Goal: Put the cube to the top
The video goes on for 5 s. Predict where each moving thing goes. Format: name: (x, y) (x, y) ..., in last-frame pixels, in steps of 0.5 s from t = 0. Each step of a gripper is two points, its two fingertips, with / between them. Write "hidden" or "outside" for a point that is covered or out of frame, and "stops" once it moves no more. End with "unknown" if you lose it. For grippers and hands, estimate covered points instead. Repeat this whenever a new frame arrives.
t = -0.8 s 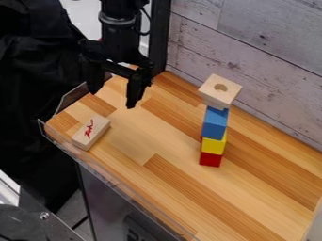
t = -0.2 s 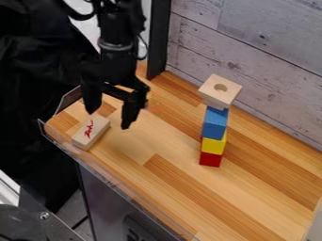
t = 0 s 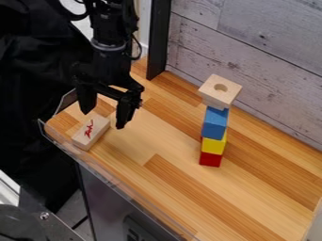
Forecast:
wooden block with red lettering: (91, 132) (91, 132) (91, 132) (91, 132) (91, 132) (90, 126) (92, 92) (103, 62) (150, 48) (191, 39) (208, 50)
black robot gripper: (86, 113)/(120, 128) (83, 118)/(115, 132) (77, 123)/(108, 136) (74, 126)/(105, 139) (74, 130)/(102, 141) (76, 127)/(101, 137) (79, 95)/(105, 104) (91, 66)/(117, 74) (136, 52)/(163, 62) (176, 42)/(202, 54) (192, 52)/(218, 66)

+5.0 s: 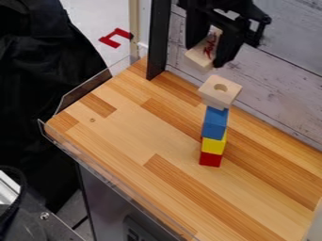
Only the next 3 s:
wooden block with red lettering: (208, 50) (212, 63) (213, 66) (215, 68) (214, 70) (211, 74) (213, 80)
black robot gripper: (192, 52)/(218, 66) (197, 65)/(222, 78) (198, 67)/(223, 80) (200, 70)/(224, 82) (199, 71)/(223, 84) (197, 74)/(220, 88) (199, 80)/(222, 94)

